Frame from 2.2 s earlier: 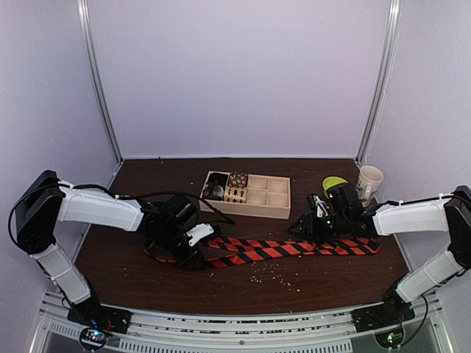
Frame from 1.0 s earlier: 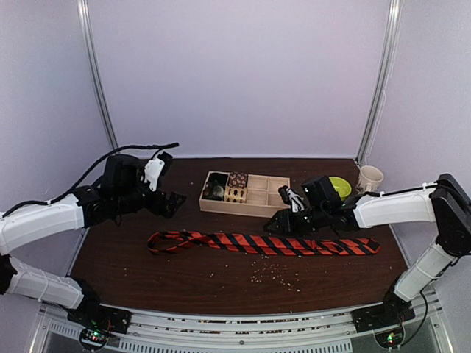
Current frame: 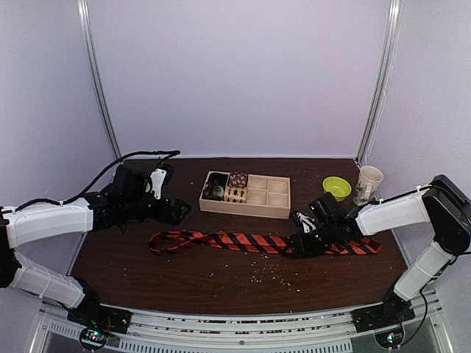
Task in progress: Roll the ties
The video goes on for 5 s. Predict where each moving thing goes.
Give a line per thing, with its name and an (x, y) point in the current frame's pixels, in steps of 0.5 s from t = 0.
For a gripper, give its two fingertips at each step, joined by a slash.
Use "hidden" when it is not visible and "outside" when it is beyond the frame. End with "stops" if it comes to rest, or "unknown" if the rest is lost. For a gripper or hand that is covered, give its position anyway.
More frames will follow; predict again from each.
red and navy striped tie: (266, 244) (266, 244) (268, 245) (287, 249) (296, 252) (296, 252) (296, 252) (296, 252) (294, 251) stops
robot's left gripper: (167, 200)/(190, 208) (163, 214)/(186, 219) (161, 213)/(185, 217) (168, 222)/(186, 226) (186, 237)/(194, 240) (197, 239)/(204, 242) (193, 240)/(204, 246) (201, 243)/(204, 244) (201, 236)/(211, 238) (176, 241)/(189, 248) (176, 250)/(187, 257)
robot's right gripper: (282, 254)/(290, 254) (242, 235)/(251, 234) (242, 249)/(250, 248) (275, 258)/(282, 257) (252, 248)/(260, 245) (252, 244)/(260, 241) (248, 241)/(257, 239) (244, 243)/(253, 241) (247, 244)/(251, 243) stops

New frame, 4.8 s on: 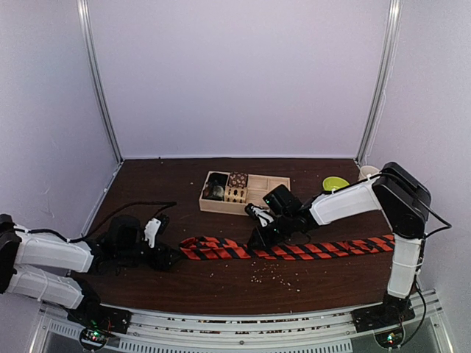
robot's left gripper: (170, 248)/(183, 255) (191, 242)/(192, 243) (187, 238)/(188, 238) (163, 232)/(183, 230) (147, 199)/(172, 196) (146, 195)/(171, 194) (149, 197)/(174, 198) (158, 211)/(180, 214) (161, 216)/(182, 220) (164, 218)/(184, 222) (169, 212)/(188, 219)
robot's right gripper: (249, 246)/(251, 245) (249, 245)/(251, 245) (246, 233)/(256, 230) (245, 237)/(257, 232) (204, 247)/(218, 231) (199, 261)/(214, 240) (201, 254)/(208, 246) (199, 257)/(211, 243) (206, 254)/(212, 246) (212, 254)/(224, 239) (250, 205)/(270, 196)

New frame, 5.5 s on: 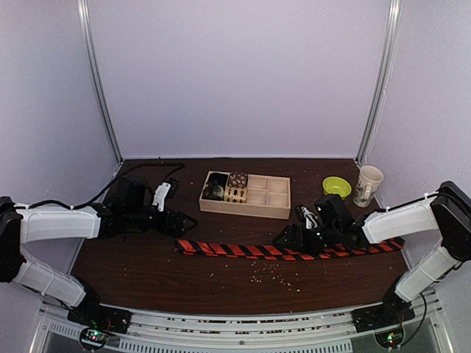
red and navy striped tie: (291, 252) (298, 250) (301, 249) (303, 246) (308, 240) (308, 240) (309, 241) (311, 241) (317, 241) stops
robot's left gripper: (179, 216)/(197, 223) (178, 213)/(198, 220) (183, 209)/(204, 217) (184, 212)/(205, 220) (181, 211)/(203, 218) (188, 218)/(206, 222) (188, 224)/(206, 226) (187, 222)/(205, 225) (208, 207)/(225, 219) (297, 209)/(310, 227) (307, 231)/(319, 250)
robot's right gripper: (273, 243)/(291, 249) (285, 235)/(302, 245) (309, 237)/(329, 248) (333, 233)/(352, 248) (347, 223)/(364, 240) (317, 211)/(334, 220) (272, 234)/(290, 241) (283, 236)/(301, 244) (303, 220)/(320, 228) (343, 189)/(358, 203) (347, 192)/(361, 207)

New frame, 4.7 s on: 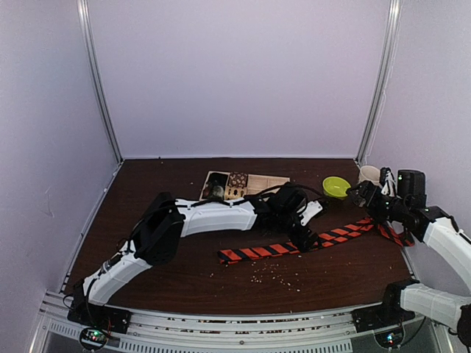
robot's left gripper: (308, 227)/(320, 246) (309, 234)/(316, 249) (306, 241)/(309, 252) (298, 238)/(305, 258) (303, 242)/(307, 254) (285, 232)/(291, 256) (237, 233)/(248, 260) (219, 245)/(230, 271) (209, 230)/(221, 253) (193, 231)/(209, 239) (210, 208)/(226, 215)
robot's right gripper: (347, 191)/(361, 205) (348, 193)/(361, 207) (346, 197)/(359, 212) (346, 197)/(359, 211) (346, 197)/(358, 212) (338, 199)/(352, 212) (315, 171)/(327, 182) (305, 176)/(313, 187) (287, 190)/(297, 199) (249, 218)/(257, 221) (256, 256)/(263, 257)

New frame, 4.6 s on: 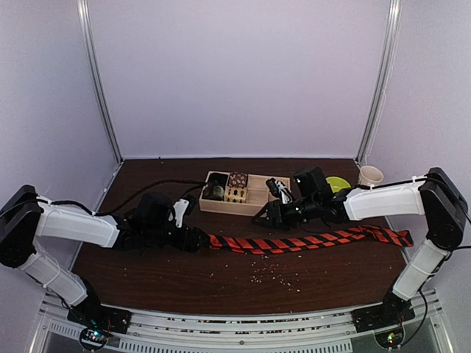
robot's left gripper: (193, 232)/(210, 238) (216, 206)/(231, 213) (235, 219)/(242, 223) (249, 231)/(254, 236) (250, 237)/(254, 241) (211, 212)/(225, 219) (194, 238)/(206, 240) (197, 238)/(208, 239) (204, 241)/(207, 241) (228, 233)/(229, 233) (235, 231)/(236, 231)
robot's right gripper: (251, 222)/(259, 225) (257, 258)/(264, 259) (261, 254)/(262, 254) (261, 252)/(262, 252) (261, 252)/(261, 252) (252, 241)/(257, 241) (233, 237)/(235, 237) (234, 245)/(236, 245) (234, 245)/(236, 245) (234, 245)/(236, 245) (251, 239)/(254, 239)

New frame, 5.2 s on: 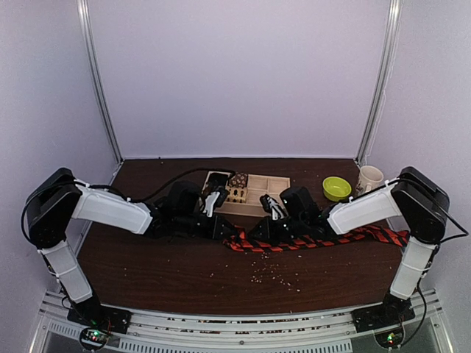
robot's left gripper: (236, 231)/(236, 231) (220, 234)/(228, 235) (198, 238)/(208, 238) (191, 240)/(198, 240) (217, 240)/(222, 241) (229, 232)/(233, 233) (232, 233)/(236, 234) (228, 233)/(237, 235) (219, 229)/(229, 247) (239, 229)/(245, 250) (241, 242)/(243, 250)
robot's right gripper: (248, 237)/(250, 237) (228, 240)/(230, 240) (231, 243)/(233, 243) (229, 240)/(231, 240) (227, 244)/(229, 244) (252, 230)/(257, 232) (234, 236)/(242, 243) (239, 243)/(239, 243) (249, 238)/(249, 238) (255, 241)/(255, 241) (254, 237)/(254, 237)

